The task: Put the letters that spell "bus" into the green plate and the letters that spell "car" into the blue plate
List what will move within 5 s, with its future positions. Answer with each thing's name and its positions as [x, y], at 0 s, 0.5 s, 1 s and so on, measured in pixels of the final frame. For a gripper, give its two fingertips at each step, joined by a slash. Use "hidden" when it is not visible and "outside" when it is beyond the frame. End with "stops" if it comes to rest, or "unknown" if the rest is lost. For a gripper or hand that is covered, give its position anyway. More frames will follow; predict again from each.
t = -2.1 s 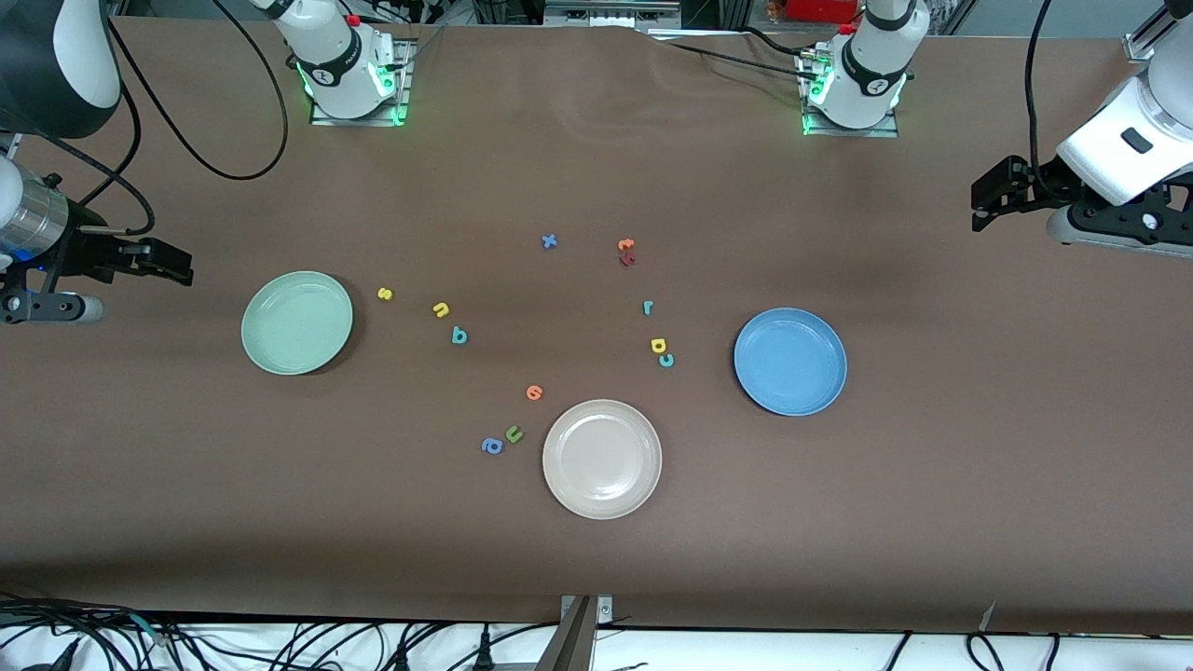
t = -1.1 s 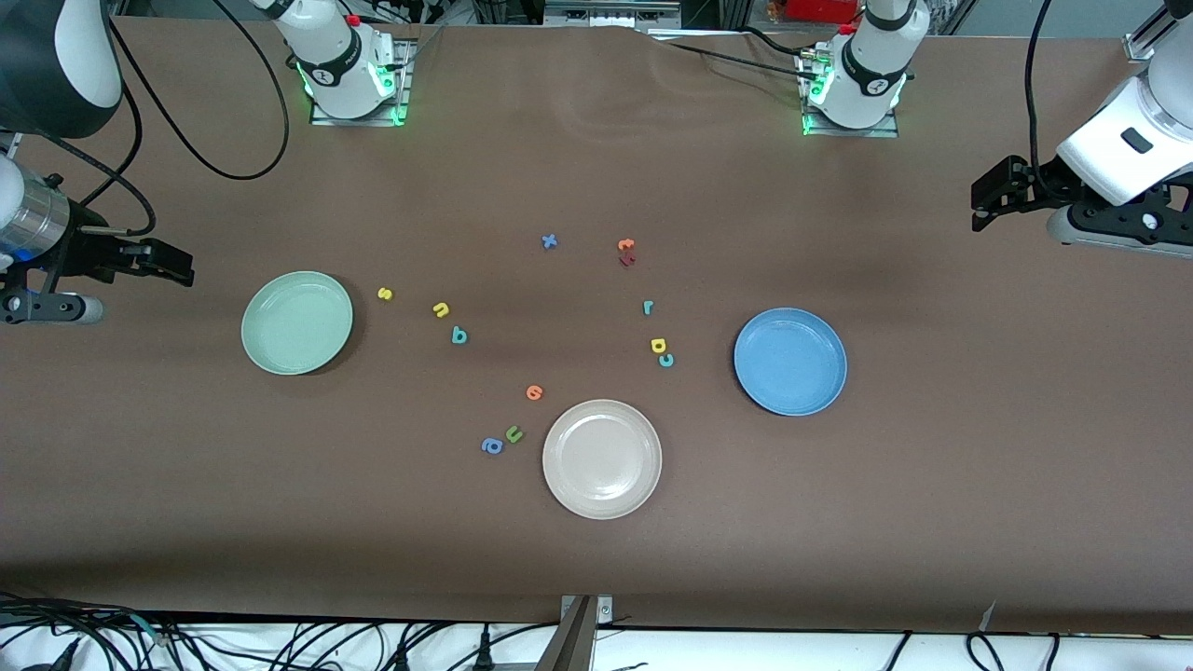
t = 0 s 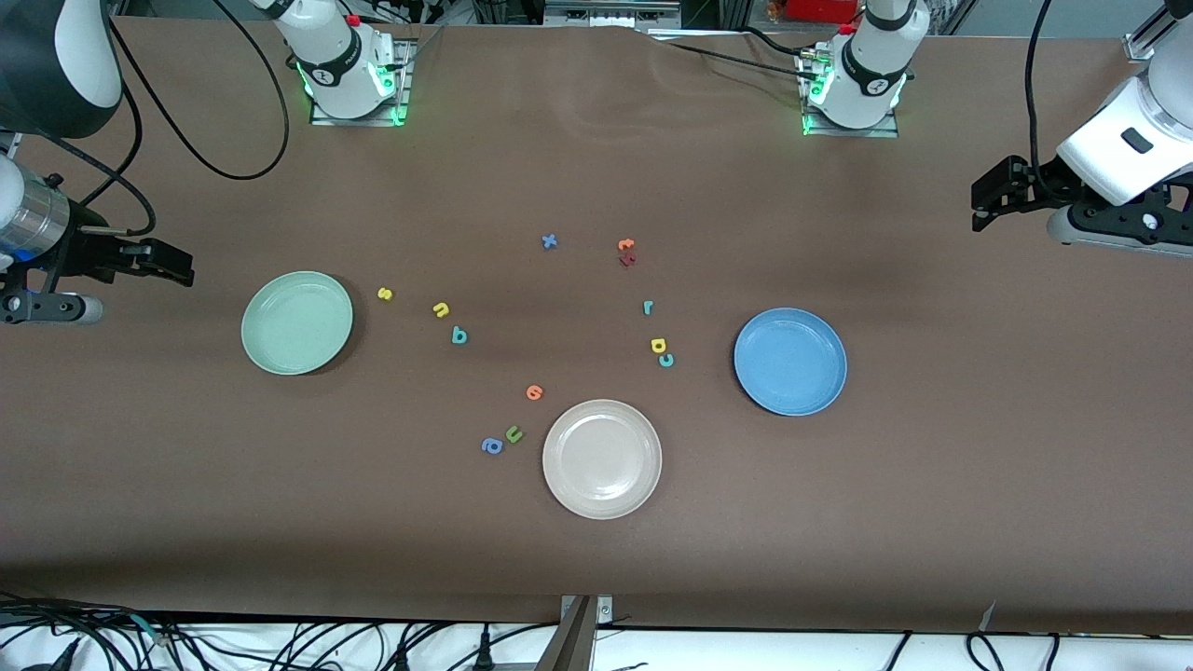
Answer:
robot's left gripper: [978, 223]/[1060, 235] [978, 223]/[1061, 235] [978, 223]/[1061, 235] [977, 224]/[1059, 236] [978, 224]/[1059, 236] [977, 223]/[1059, 235] [975, 220]/[1057, 232] [966, 220]/[1046, 233] [815, 253]/[886, 259] [669, 304]/[727, 297] [632, 325]/[683, 321]
robot's right gripper: [117, 277]/[189, 280] [118, 276]/[189, 279] [118, 275]/[190, 278] [118, 275]/[190, 278] [118, 275]/[190, 278] [118, 275]/[190, 278] [118, 275]/[190, 278] [118, 275]/[190, 278] [121, 271]/[192, 273] [165, 268]/[235, 273] [273, 291]/[334, 299]

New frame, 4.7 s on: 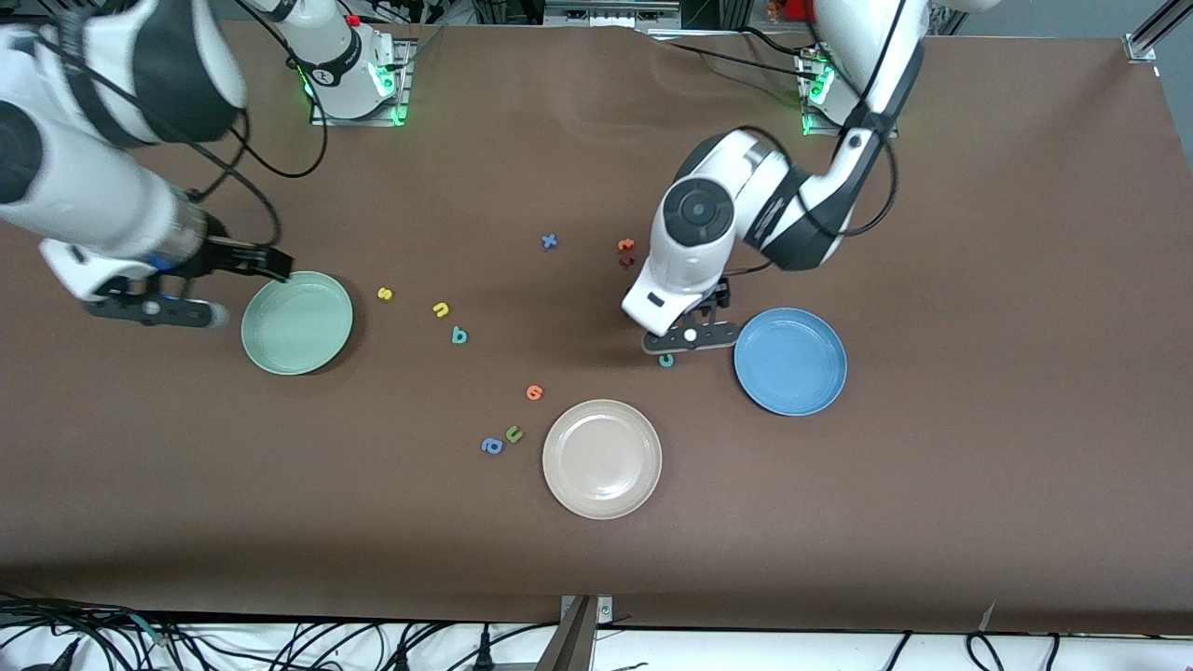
robot's left gripper: [645, 315]/[701, 309] [630, 326]/[678, 324] [631, 334]/[671, 335] [639, 337]/[662, 338] [658, 337]/[672, 337] [755, 336]/[770, 335] [743, 340]/[782, 340] [671, 366]/[724, 369] [644, 352]/[687, 356] [647, 354]/[684, 358] [657, 356]/[671, 357]
robot's right gripper: [214, 268]/[281, 276] [299, 300]/[355, 307] [333, 291]/[381, 300] [363, 296]/[396, 304] [373, 296]/[404, 304] [373, 294]/[402, 302] [366, 296]/[391, 303] [366, 295]/[392, 302] [378, 292]/[404, 299] stops

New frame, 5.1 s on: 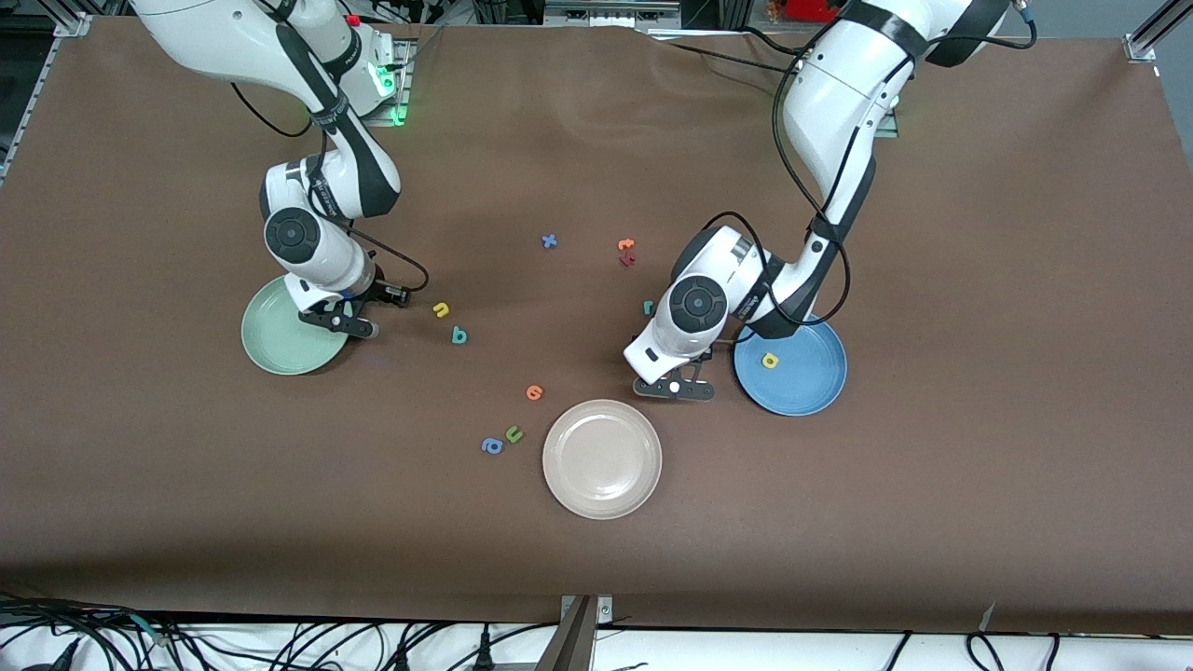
teal letter r: [647, 306] [647, 306] [647, 306] [647, 306] hidden hidden hidden hidden hidden hidden [753, 343]
robot's left gripper: [658, 356]/[672, 358] [727, 347]/[742, 349] [735, 353]/[774, 358] [651, 321]/[701, 325] [619, 304]/[664, 308] [629, 299]/[661, 303] [641, 301]/[649, 303] [658, 306]/[666, 307] [752, 332]/[761, 334] [748, 331]/[787, 343] [794, 299]/[858, 314]
robot's right gripper: [375, 297]/[401, 303] [371, 298]/[397, 304] [379, 301]/[391, 304] [383, 302]/[387, 303] [376, 293]/[385, 295] [380, 278]/[419, 290] [418, 288]/[464, 296] [419, 301]/[463, 307] [432, 306]/[455, 310] stops

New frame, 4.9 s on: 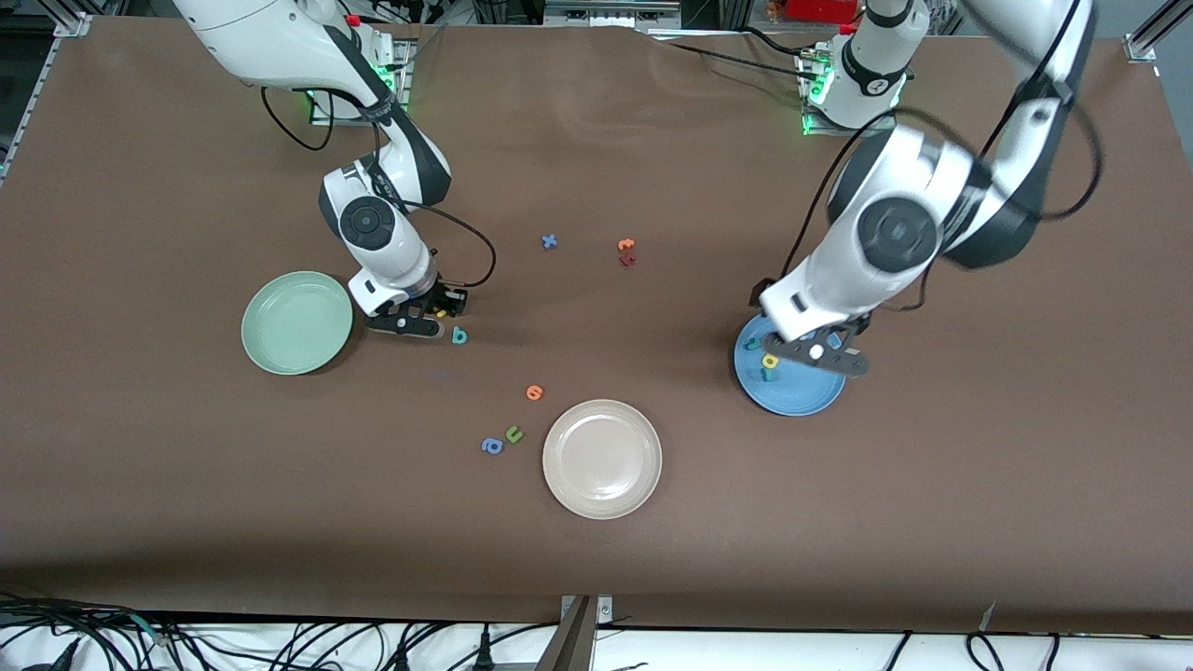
yellow letter u: [440, 309] hidden hidden hidden hidden hidden hidden hidden hidden [268, 321] [268, 321]
robot's left gripper: [768, 310]/[827, 326] [891, 266]/[970, 276] [934, 264]/[1010, 273] [947, 263]/[1023, 273] [947, 250]/[1023, 260] [965, 240]/[1036, 247] stops
robot's right gripper: [430, 310]/[453, 313] [430, 315]/[445, 317] [430, 315]/[445, 317] [410, 314]/[426, 316] [294, 323]/[312, 323] [252, 322]/[268, 320] [248, 328]/[293, 324] [344, 315]/[393, 323] [421, 327]/[468, 336] [431, 330]/[473, 338] [442, 331]/[471, 336]

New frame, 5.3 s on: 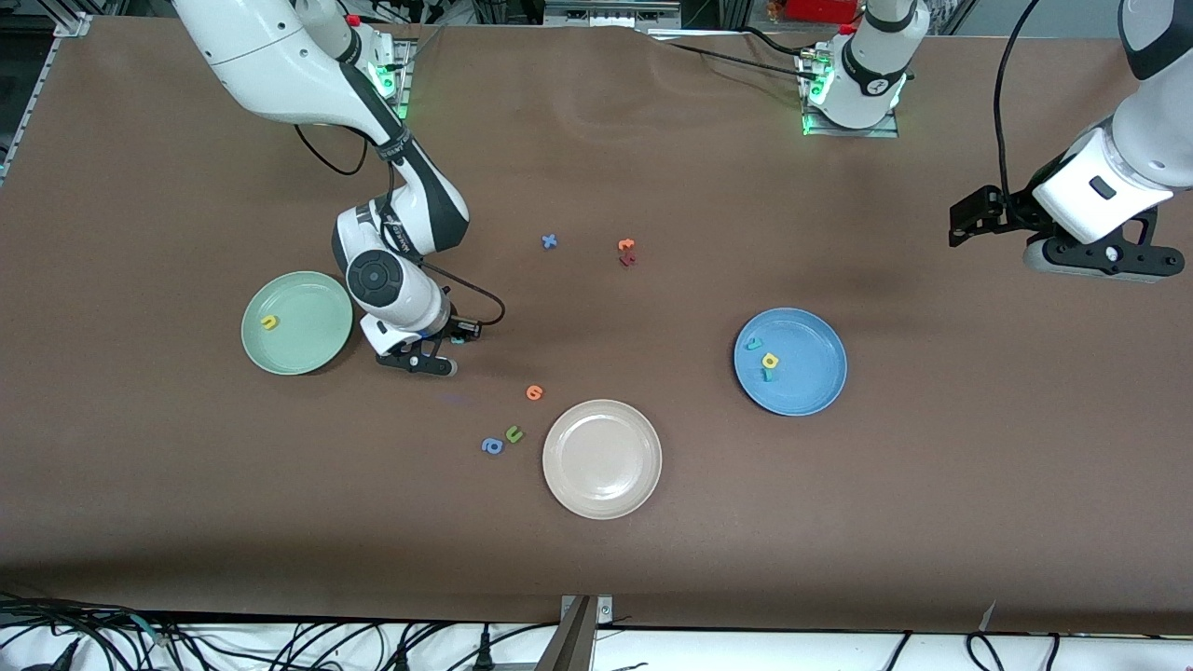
teal letter b: [459, 335] [459, 335] hidden hidden hidden [317, 313] stops
robot's right gripper: [447, 333]/[468, 336] [451, 334]/[464, 336] [387, 317]/[401, 320] [310, 305]/[325, 307] [299, 308]/[326, 309] [307, 282]/[357, 289] [354, 263]/[399, 273] [359, 257]/[401, 267] [366, 256]/[402, 264] [375, 258]/[402, 264] [385, 260]/[397, 262]

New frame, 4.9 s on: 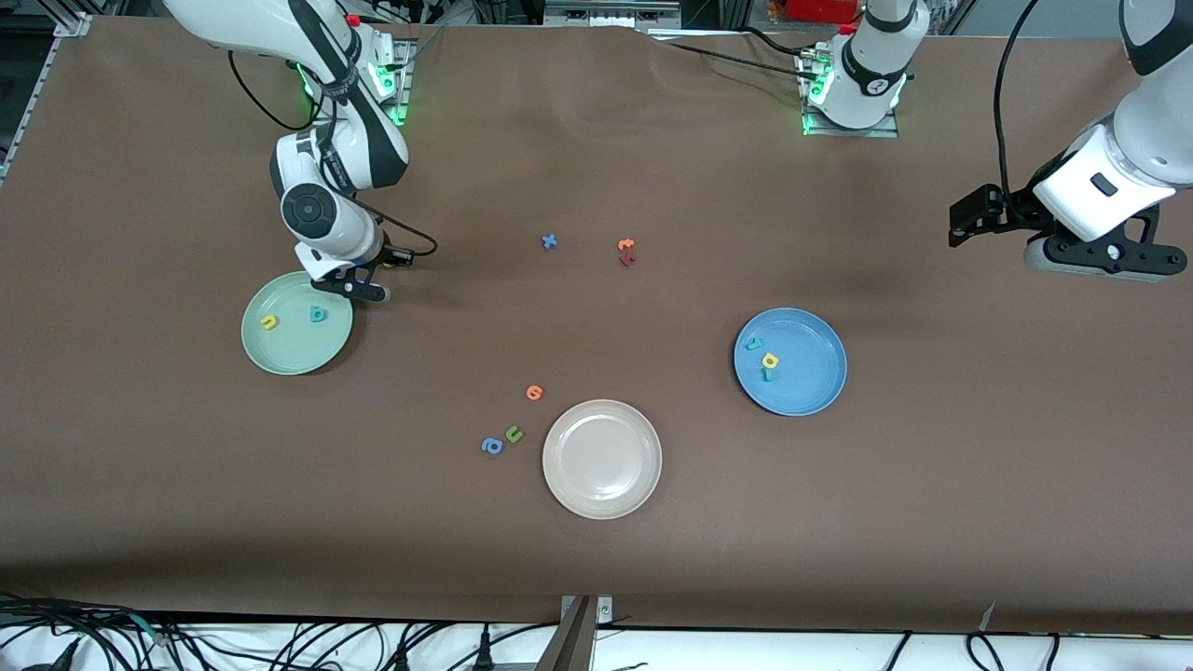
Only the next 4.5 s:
robot's left gripper: [954, 239]/[1027, 247] [952, 247]/[1025, 255] [956, 300]/[1028, 309] [958, 318]/[1030, 327] [963, 320]/[1036, 327] [960, 303]/[1032, 310] [959, 265]/[1031, 271] [959, 235]/[1033, 241] stops
robot's right gripper: [384, 259]/[397, 262] [384, 260]/[397, 262] [361, 260]/[372, 263] [298, 280]/[310, 281] [290, 295]/[309, 295] [238, 300]/[292, 299] [167, 278]/[234, 279] [137, 263]/[207, 266] stops

